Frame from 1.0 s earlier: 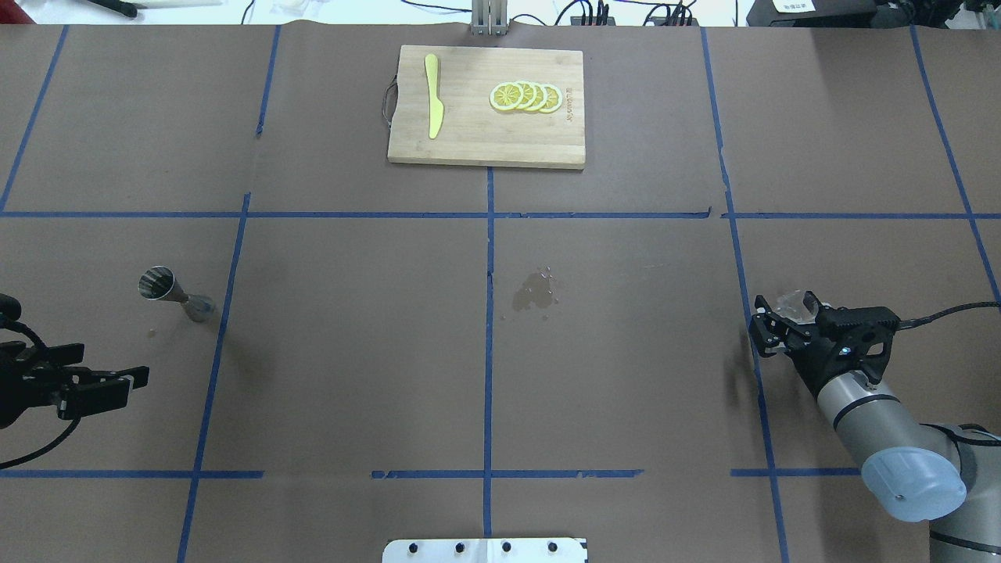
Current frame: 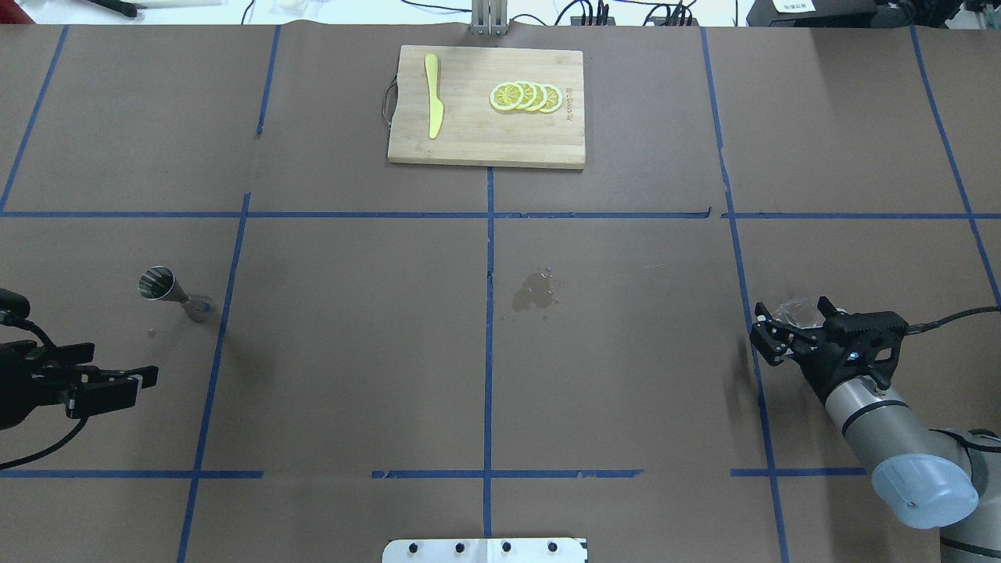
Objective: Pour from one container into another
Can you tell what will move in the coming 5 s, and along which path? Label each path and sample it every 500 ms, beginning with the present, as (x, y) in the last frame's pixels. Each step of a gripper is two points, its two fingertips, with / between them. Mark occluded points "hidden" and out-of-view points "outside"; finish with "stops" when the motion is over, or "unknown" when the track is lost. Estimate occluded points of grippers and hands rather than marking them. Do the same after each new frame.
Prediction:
robot's left gripper: (97, 351)/(155, 374) (94, 352)/(151, 376) (54, 306)/(113, 339) (13, 196)/(83, 238) outside/(53, 181) outside/(44, 149) outside/(15, 93) outside outside outside outside
robot's right gripper: (758, 305)/(816, 300) (767, 319)/(824, 312) (768, 337)/(824, 329) (788, 359)/(845, 347) (804, 410)/(863, 395) (813, 413)/(881, 405) (870, 325)/(943, 309) (981, 260)/outside outside outside outside

